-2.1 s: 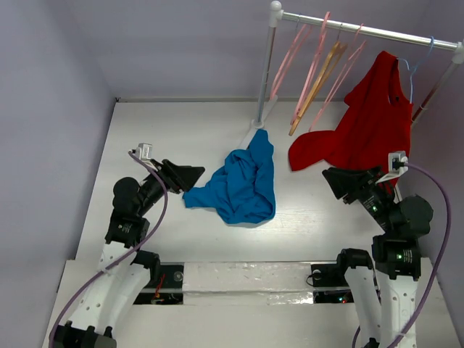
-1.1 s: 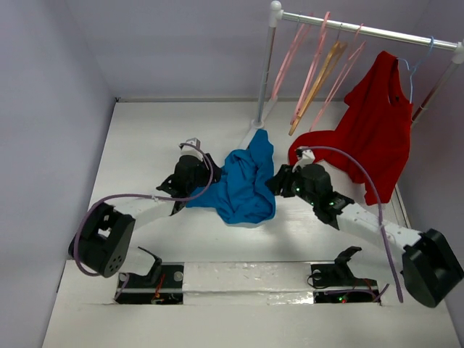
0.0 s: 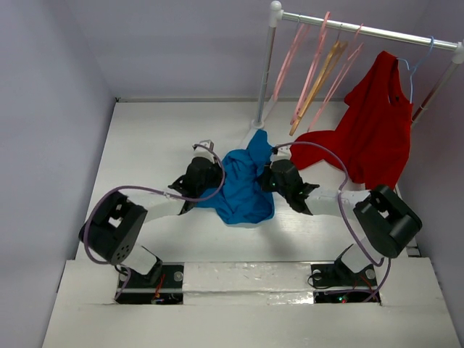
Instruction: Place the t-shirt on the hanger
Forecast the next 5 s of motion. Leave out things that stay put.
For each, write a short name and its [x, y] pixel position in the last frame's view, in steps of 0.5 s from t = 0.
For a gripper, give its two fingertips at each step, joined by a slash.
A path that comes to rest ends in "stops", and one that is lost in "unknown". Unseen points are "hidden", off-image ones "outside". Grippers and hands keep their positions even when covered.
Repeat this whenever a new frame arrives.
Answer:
blue t-shirt: [241, 184] [225, 190] [220, 190] [220, 188] [221, 186] [222, 187] [227, 189] stops
robot's left gripper: [223, 173]/[223, 173] [183, 176]/[185, 175] [221, 183]/[229, 184] [243, 187]/[253, 192] [249, 183]/[249, 184] [250, 175]/[250, 175] [247, 167]/[247, 167] [246, 173]/[246, 173] stops
robot's right gripper: [259, 176]/[259, 176] [259, 168]/[259, 168] [265, 166]/[265, 166] [266, 163]/[266, 163] [267, 162]/[267, 162] [267, 162]/[269, 162] [259, 172]/[271, 170] [284, 130]/[284, 130] [334, 74]/[347, 77] [338, 75]/[353, 77] [348, 67]/[363, 70]

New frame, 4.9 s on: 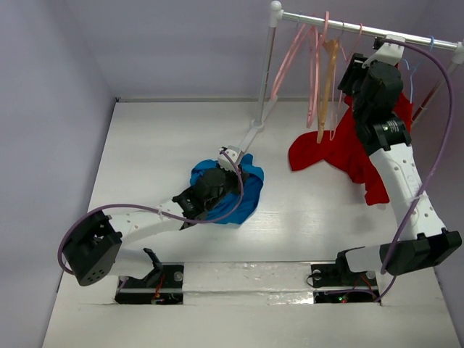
blue t-shirt: [228, 189] [228, 189] [228, 189] [228, 189] [228, 189] [226, 189] [226, 189] [225, 190] [225, 186] [223, 177] [219, 165]
thin pink wire hanger: [339, 82] [343, 80] [345, 80] [354, 82] [335, 140] [307, 191] [295, 210] [273, 215] [263, 198] [247, 175] [237, 156]
robot's left gripper: [247, 173]/[247, 173] [247, 174]/[247, 174] [247, 175]/[247, 175] [248, 174]/[248, 174] [248, 174]/[248, 174] [248, 166]/[248, 166] [253, 153]/[253, 153] [256, 165]/[256, 165] [242, 161]/[242, 161] [235, 164]/[235, 164] [211, 157]/[211, 157]
robot's right gripper: [350, 68]/[365, 71] [344, 71]/[356, 73] [347, 71]/[348, 71] [360, 70]/[360, 70] [340, 135]/[340, 135] [309, 194]/[309, 194] [302, 207]/[302, 207] [278, 207]/[278, 207] [270, 189]/[270, 189] [253, 177]/[253, 177] [247, 159]/[247, 159]

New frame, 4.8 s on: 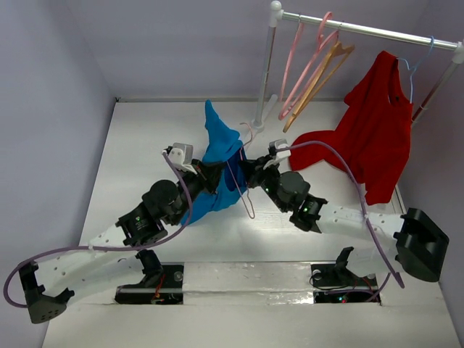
blue t-shirt: [219, 170] [218, 158] [229, 160] [231, 167] [229, 173] [227, 175] [229, 174] [229, 174] [227, 174] stops
thin pink wire hanger: [236, 159] [239, 153] [239, 131] [240, 141] [237, 151] [233, 154] [234, 150] [230, 147] [226, 145] stops
robot's left gripper: [223, 162]/[223, 162] [223, 156]/[223, 156] [218, 165]/[225, 169] [227, 127]/[241, 128] [230, 125]/[243, 123] [222, 129]/[234, 125] [233, 128]/[238, 127] [235, 131]/[235, 131] [227, 127]/[227, 127] stops
robot's right gripper: [241, 159]/[241, 159] [246, 157]/[246, 157] [238, 135]/[238, 135] [248, 153]/[248, 153] [243, 159]/[243, 159] [239, 161]/[239, 161] [235, 161]/[235, 161] [230, 168]/[235, 165] [250, 184]/[250, 184] [244, 194]/[253, 191] [246, 190]/[246, 190]

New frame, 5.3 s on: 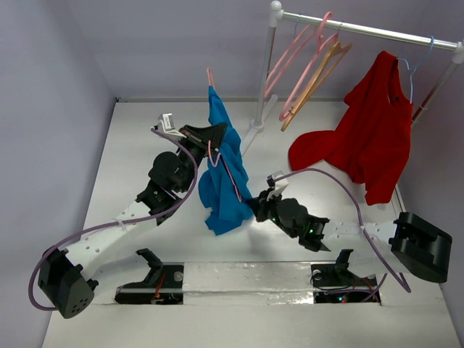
blue t-shirt: [224, 172] [223, 167] [223, 178] [225, 180] [226, 182] [226, 186] [227, 186] [227, 188] [227, 188] [227, 190] [227, 193]
thin pink wire hanger: [222, 141] [220, 137] [223, 149] [223, 152] [223, 156] [224, 161] [225, 163] [225, 164] [226, 164] [228, 166] [231, 167]
robot's left gripper: [223, 123]/[223, 123] [220, 115]/[220, 115] [226, 135]/[226, 135] [228, 138]/[228, 138] [228, 144]/[228, 144] [229, 151]/[229, 151] [230, 152]/[230, 152] [230, 154]/[230, 154] [230, 154]/[230, 154] [233, 156]/[233, 156] [236, 159]/[236, 159]
robot's right gripper: [248, 198]/[248, 198] [249, 207]/[249, 207] [236, 208]/[242, 204] [237, 201]/[250, 193] [236, 200]/[243, 196] [235, 195]/[235, 195] [227, 200]/[240, 190] [232, 201]/[233, 200] [233, 200]/[233, 200] [231, 180]/[231, 180] [237, 171]/[237, 171]

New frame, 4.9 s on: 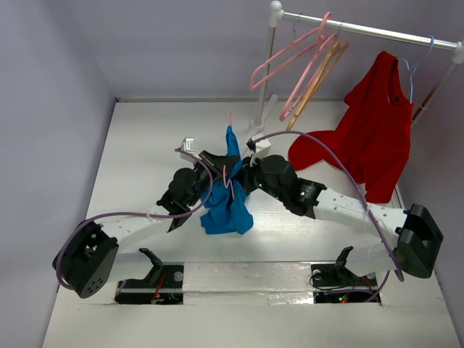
blue t-shirt: [227, 192] [228, 195] [228, 195] [228, 196] [228, 197] [228, 196] [229, 192] [230, 194] [233, 199] [234, 199] [234, 195]
thin pink wire hanger: [231, 166] [231, 168] [231, 169] [231, 171] [233, 173] [232, 173] [231, 169] [237, 173] [243, 182] stops
robot's left gripper: [236, 157]/[236, 157] [236, 159]/[236, 159] [235, 159]/[235, 159] [237, 162]/[237, 162] [241, 165]/[241, 165] [240, 165]/[240, 165] [238, 163]/[240, 162] [229, 156]/[236, 153] [225, 145]/[231, 143] [232, 143]/[232, 143] [225, 132]/[225, 132]
robot's right gripper: [236, 171]/[236, 171] [237, 181]/[251, 176] [244, 212]/[253, 206] [237, 215]/[244, 209] [232, 220]/[238, 212] [227, 222]/[234, 212] [233, 209]/[233, 209] [246, 214]/[247, 214] [250, 224]/[251, 224] [251, 225]/[252, 225] [253, 228]/[254, 227]

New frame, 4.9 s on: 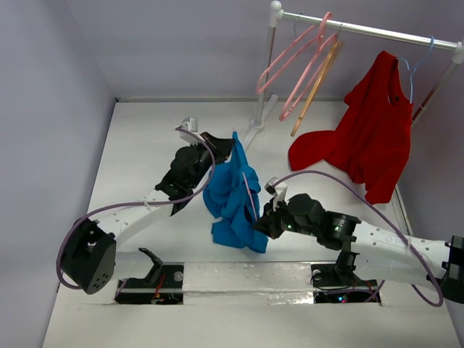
blue t-shirt: [234, 198] [232, 188] [245, 194] [255, 201] [256, 207] [246, 198] [239, 191] [237, 188] [239, 189] [252, 196] [271, 205]
thin pink wire hanger: [245, 182] [246, 187] [260, 186] [268, 181] [258, 181] [253, 178] [246, 174] [243, 171] [241, 169] [255, 171] [281, 177]
robot's left gripper: [231, 139]/[231, 139] [202, 110]/[202, 110] [187, 111]/[187, 111] [198, 134]/[210, 131] [258, 180]/[268, 185] [268, 180]/[269, 180] [261, 172]/[261, 172] [260, 171]/[260, 171] [259, 169]/[259, 169] [254, 166]/[267, 170] [219, 156]/[232, 159]
robot's right gripper: [252, 225]/[252, 225] [259, 233]/[259, 232] [277, 223]/[277, 222] [291, 212]/[291, 211] [276, 205]/[277, 204] [270, 205]/[270, 205] [262, 211]/[278, 197] [263, 209]/[265, 206] [260, 197]/[263, 195] [265, 195]/[267, 194] [293, 201]/[294, 200]

